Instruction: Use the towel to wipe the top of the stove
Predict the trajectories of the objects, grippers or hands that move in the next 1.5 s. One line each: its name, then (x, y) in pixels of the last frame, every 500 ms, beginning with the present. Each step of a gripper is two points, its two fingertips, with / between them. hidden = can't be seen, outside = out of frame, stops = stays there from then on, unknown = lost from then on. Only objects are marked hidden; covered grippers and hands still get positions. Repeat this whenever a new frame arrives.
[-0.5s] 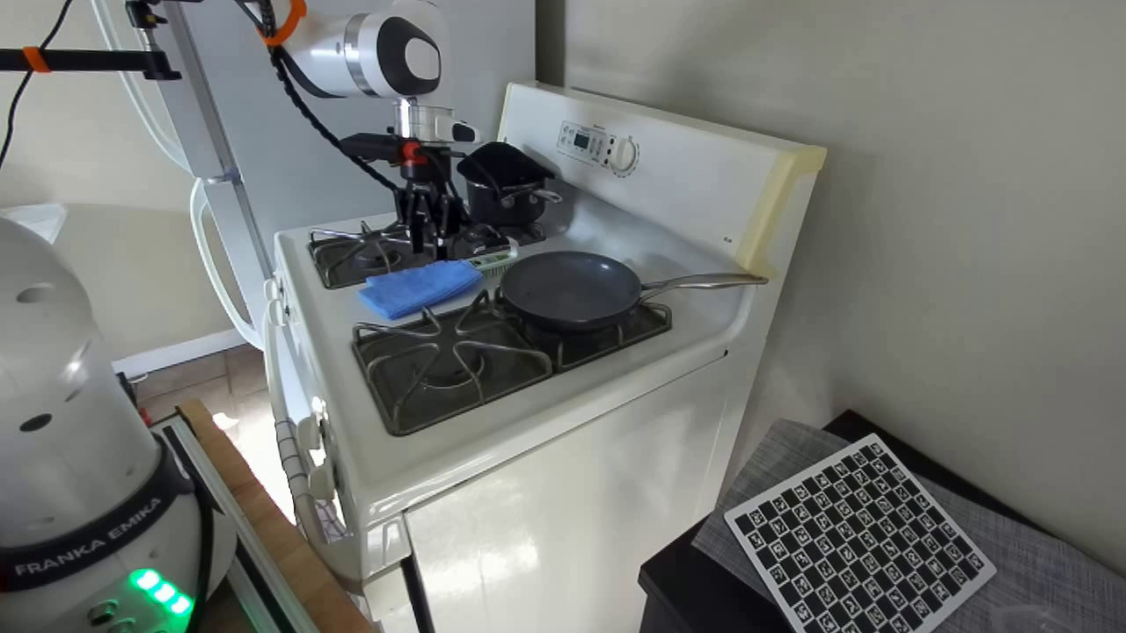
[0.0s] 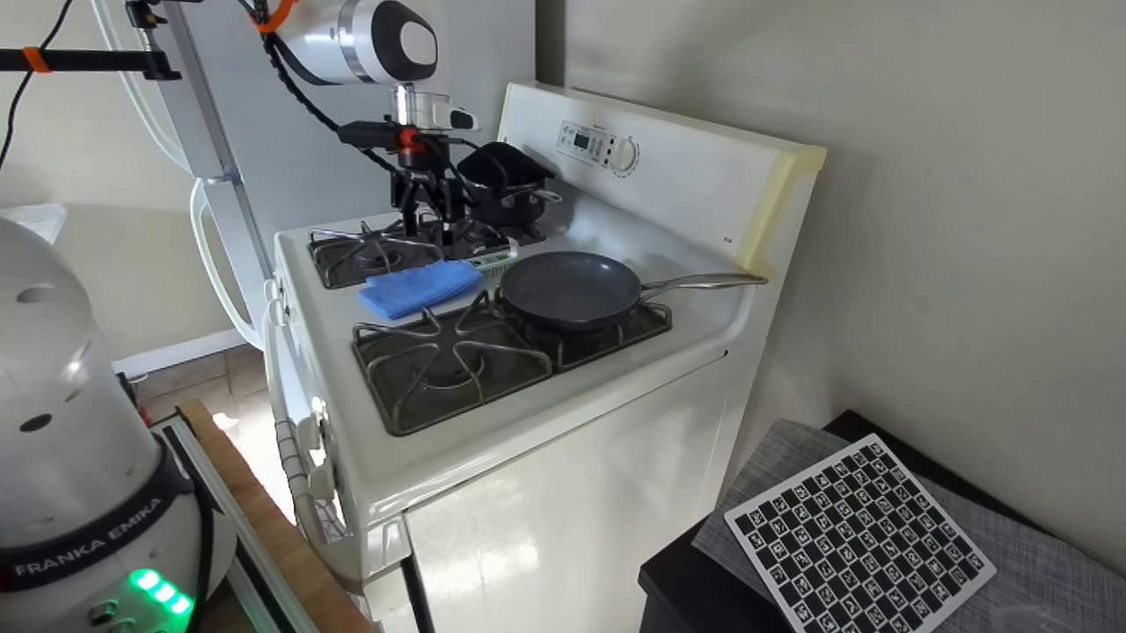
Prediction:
gripper: (448, 246)/(413, 238) (439, 179)/(403, 178) (429, 97)/(394, 108) (430, 96)/(396, 107)

